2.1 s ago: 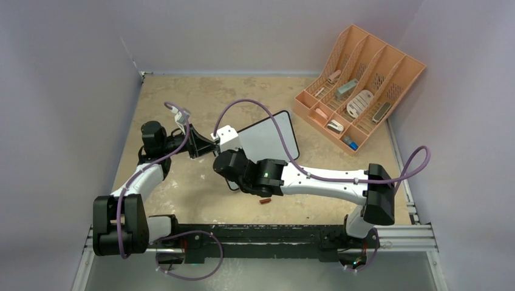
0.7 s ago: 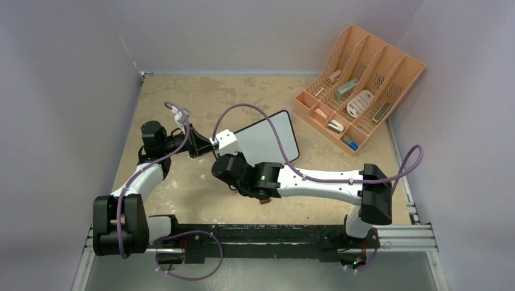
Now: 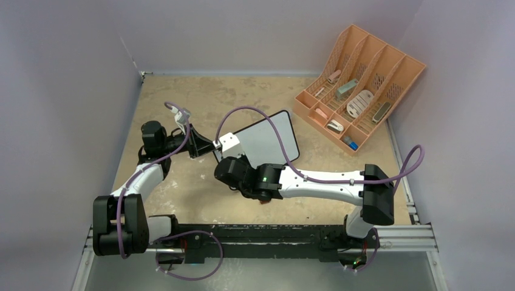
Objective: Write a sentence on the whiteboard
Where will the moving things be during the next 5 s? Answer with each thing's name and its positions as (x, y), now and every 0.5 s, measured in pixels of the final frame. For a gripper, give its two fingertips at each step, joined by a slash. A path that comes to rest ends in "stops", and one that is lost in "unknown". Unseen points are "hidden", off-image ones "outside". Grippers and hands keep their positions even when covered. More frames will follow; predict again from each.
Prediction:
robot's right gripper: (234, 165)/(236, 164) (233, 158)/(235, 157) (233, 156)/(235, 155) (237, 158)/(238, 158) (240, 161)/(242, 160) (241, 156)/(243, 155) (241, 156)/(243, 155) (240, 156)/(242, 155) (241, 156)/(243, 155) (240, 157)/(242, 156) (244, 161)/(246, 160)

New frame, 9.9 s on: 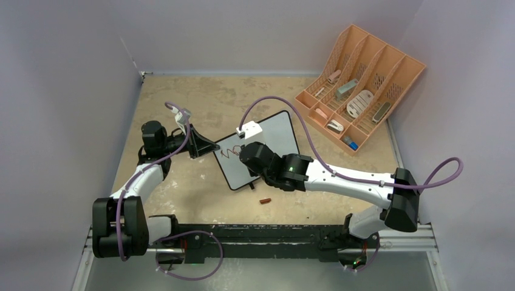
robot's right gripper: (250, 158)/(252, 157) (250, 154)/(252, 153) (250, 152)/(252, 151) (249, 153)/(251, 152) (248, 152)/(250, 151) (249, 153)/(251, 152) (253, 158)/(255, 157) (254, 157)/(256, 156) (253, 149)/(255, 148) (254, 147)/(256, 146) (257, 152)/(259, 151)

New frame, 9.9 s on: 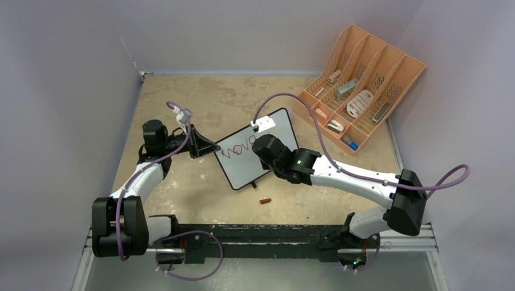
red whiteboard marker: hidden hidden hidden (277, 135) (275, 135) (273, 135) (271, 135) (269, 135) (269, 139) (272, 145) (272, 145)
robot's right gripper: (264, 153)/(266, 152) (266, 148)/(267, 147) (277, 142)/(279, 142) (277, 139)/(278, 138) (274, 140)/(276, 139) (273, 139)/(275, 138) (272, 139)/(274, 138) (270, 138)/(272, 137) (270, 143)/(272, 142) (273, 152)/(275, 152) (272, 147)/(274, 146)

